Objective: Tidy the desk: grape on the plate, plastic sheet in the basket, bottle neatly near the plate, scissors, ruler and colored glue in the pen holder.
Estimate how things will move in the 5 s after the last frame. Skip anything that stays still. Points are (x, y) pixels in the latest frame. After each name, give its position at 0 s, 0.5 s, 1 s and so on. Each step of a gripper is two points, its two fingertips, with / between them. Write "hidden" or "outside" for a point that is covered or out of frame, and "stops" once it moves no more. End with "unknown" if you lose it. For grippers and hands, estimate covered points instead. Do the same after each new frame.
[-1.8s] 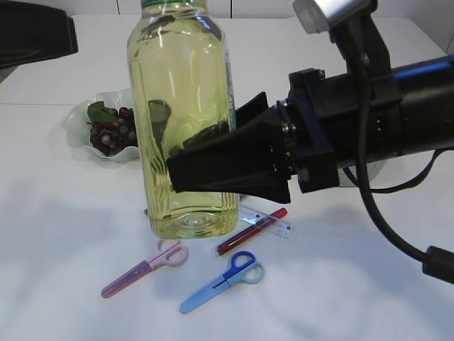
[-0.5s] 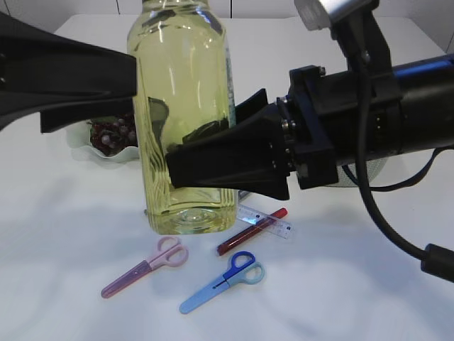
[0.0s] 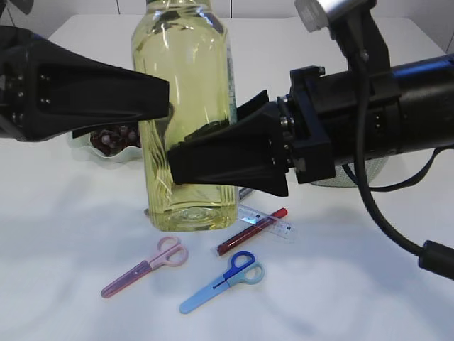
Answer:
bottle of yellow tea: (185, 104) (188, 100) (189, 102) (187, 114) (189, 116) (189, 114) (189, 115) (190, 121) (191, 122) (188, 117) (185, 121)
robot's left gripper: (167, 108)/(168, 100) (180, 104)/(178, 99) (183, 96)/(180, 86) (202, 100)/(202, 93) (217, 103)/(218, 100) (217, 102)/(218, 100) (217, 102)/(218, 99) (217, 106)/(218, 105) (219, 109)/(221, 110) (217, 106)/(221, 107) (210, 109)/(214, 110)
robot's right gripper: (170, 161)/(183, 139) (172, 163)/(185, 142) (171, 157)/(186, 138) (174, 171)/(187, 148) (175, 169)/(188, 148) (174, 167)/(188, 146) (173, 167)/(188, 145) (171, 164)/(189, 140) (182, 194)/(200, 169) (201, 232)/(219, 205) (238, 264)/(261, 239)

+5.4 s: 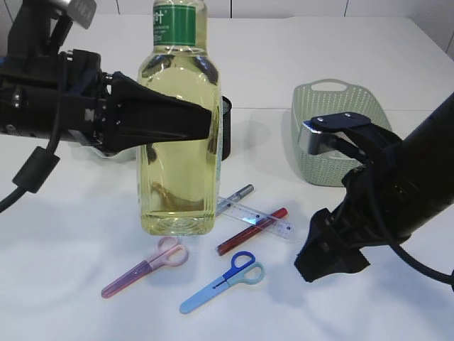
bottle of yellow tea: (179, 127) (165, 141) (115, 168) (48, 174) (6, 162) (8, 143) (18, 123) (29, 109) (44, 118) (59, 136) (70, 135)
robot's left gripper: (205, 118)/(211, 121) (186, 144)/(197, 152) (136, 168)/(152, 179) (50, 175)/(80, 180) outside/(21, 167) (2, 129)/(33, 127) (2, 124)/(34, 122) (21, 94)/(52, 94) (43, 115)/(73, 116) (61, 135)/(89, 136) (69, 130)/(96, 132)
robot's right gripper: (295, 274)/(325, 251) (363, 282)/(397, 254) (376, 287)/(409, 258) (401, 296)/(433, 263) (435, 301)/outside (443, 299)/outside (428, 285)/outside (412, 268)/(449, 239) (407, 259)/(443, 230) (399, 231)/(439, 206) (401, 239)/(443, 216)

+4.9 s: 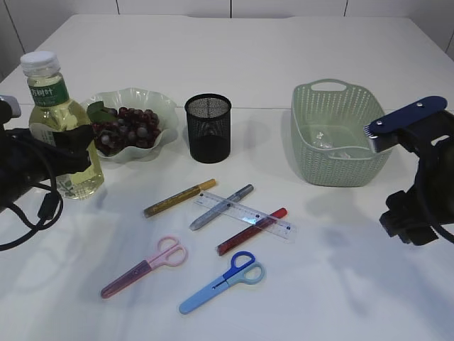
bottle of yellow tea: (62, 132) (83, 143) (92, 151) (93, 152) (90, 151) (82, 150) (77, 150) (75, 153) stops
robot's left gripper: (64, 128)/(92, 130) (87, 138)/(112, 141) (92, 146)/(117, 149) (91, 146)/(119, 151) (89, 145)/(118, 151) (77, 144)/(106, 148) (74, 144)/(104, 147) (70, 134)/(107, 138) (65, 125)/(103, 129) (48, 99)/(88, 102) (35, 89)/(76, 91)
robot's right gripper: (403, 237)/(445, 213) (398, 237)/(440, 215) (397, 237)/(440, 215) (397, 237)/(439, 215) (398, 236)/(440, 214) (398, 236)/(440, 214) (399, 235)/(441, 212) (399, 235)/(441, 212) (399, 235)/(441, 212) (399, 235)/(441, 212) (420, 254)/outside

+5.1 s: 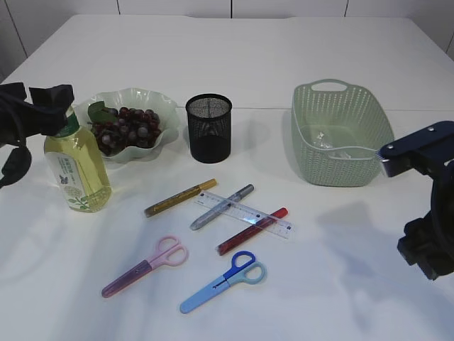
robot's left gripper: (33, 89)/(73, 92) (9, 71)/(51, 73) outside/(16, 98) outside/(2, 143) outside/(32, 185) (58, 185)/(84, 202) (101, 213)/(120, 235) (113, 232)/(130, 251) (125, 241)/(142, 259) (133, 250)/(146, 269) (139, 247)/(151, 267)
robot's right gripper: (427, 269)/outside (373, 288)/(421, 274) (422, 278)/outside (453, 258)/outside outside outside outside outside outside outside outside

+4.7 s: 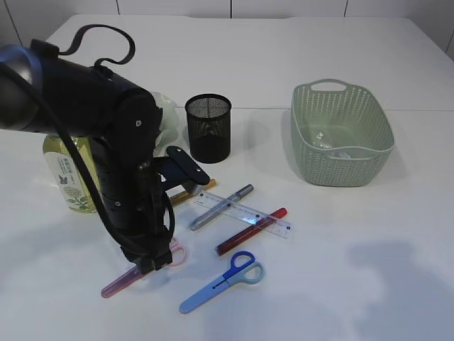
robot's left gripper: (136, 249)/(148, 268) (139, 255)/(152, 276) (142, 256)/(156, 279) (140, 260)/(155, 282) (142, 263)/(157, 284) (142, 262)/(157, 282) (143, 263)/(156, 279) (145, 264)/(157, 279) (148, 266)/(156, 276) (150, 269)/(157, 277) (153, 269)/(160, 278)

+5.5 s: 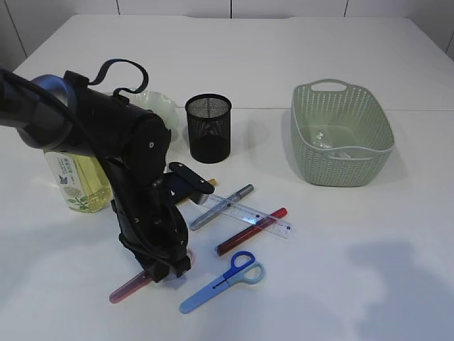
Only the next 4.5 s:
pink scissors: (155, 271) (155, 271) (156, 272) (156, 272) (156, 272) (156, 270) (164, 253) (182, 216) (189, 194) (193, 175)
robot's left gripper: (154, 269)/(162, 278) (155, 270)/(163, 278) (155, 270)/(163, 279) (149, 274)/(157, 283) (151, 269)/(161, 275) (152, 271)/(163, 277) (164, 247)/(174, 253) (181, 215)/(191, 220) (188, 195)/(198, 200) (192, 171)/(203, 175)

